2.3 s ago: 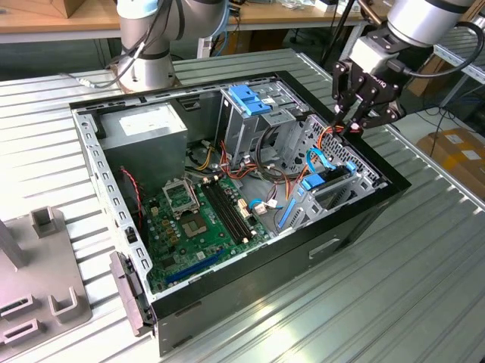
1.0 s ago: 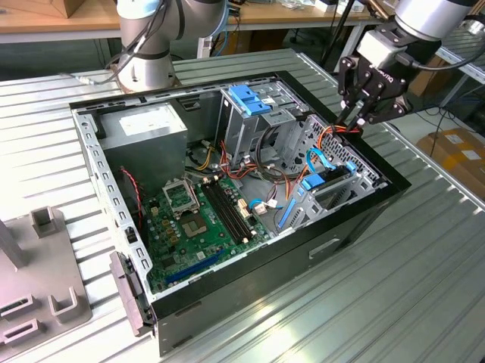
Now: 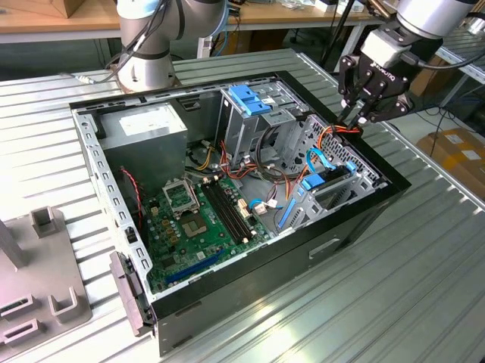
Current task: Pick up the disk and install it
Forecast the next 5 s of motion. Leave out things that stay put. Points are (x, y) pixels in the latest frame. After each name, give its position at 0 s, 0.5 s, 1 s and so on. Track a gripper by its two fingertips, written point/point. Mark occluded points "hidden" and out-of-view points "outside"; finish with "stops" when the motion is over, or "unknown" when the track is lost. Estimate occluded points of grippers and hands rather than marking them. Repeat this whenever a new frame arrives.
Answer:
gripper: (343, 119)/(352, 127) (343, 119)/(352, 126) (351, 116)/(360, 123) (354, 115)/(363, 122) (356, 116)/(365, 122) (356, 119)/(366, 124) (357, 121)/(367, 126) (357, 123)/(368, 127) (358, 125)/(368, 129) (361, 128)/(372, 131) (362, 130)/(373, 132)

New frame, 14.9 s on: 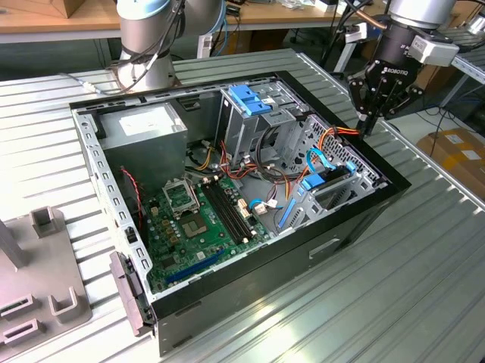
multicolored SATA power cable: (336, 132) (332, 132) (329, 133) (325, 134) (322, 135) (321, 134) (320, 134) (319, 134) (318, 133) stops
gripper: (362, 129)/(366, 130) (364, 127)/(368, 127) (362, 127)/(366, 127) (354, 130)/(358, 130) (349, 132)/(353, 132) (348, 133)/(352, 133) (347, 134)/(351, 134) (346, 135)/(350, 136) (344, 135)/(348, 136) (342, 134)/(346, 136) (340, 133)/(344, 135)

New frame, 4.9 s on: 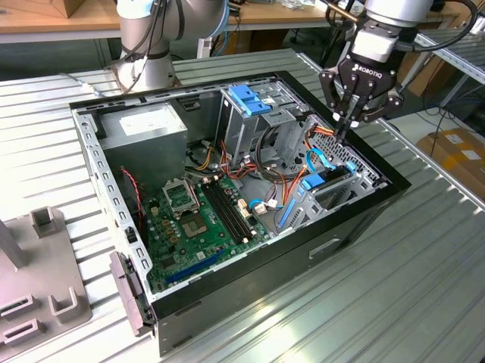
multicolored SATA power cable: (315, 132) (315, 132) (314, 131) (314, 131) (316, 129) (319, 126) (321, 125) (322, 124) (323, 124) (323, 125) (323, 128)

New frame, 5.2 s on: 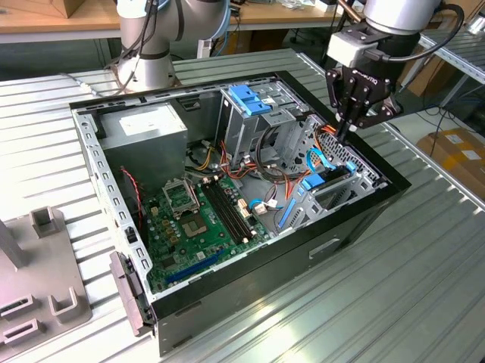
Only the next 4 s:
multicolored SATA power cable: (322, 130) (323, 132) (324, 136) (325, 140) (325, 141) (324, 142) (324, 143) (323, 145) (322, 147)
gripper: (343, 135)/(346, 137) (343, 138)/(346, 140) (345, 142)/(348, 144) (347, 146)/(350, 149) (346, 149)/(349, 151) (346, 150)/(349, 153) (344, 150)/(347, 153) (343, 153)/(346, 155) (342, 156)/(344, 158)

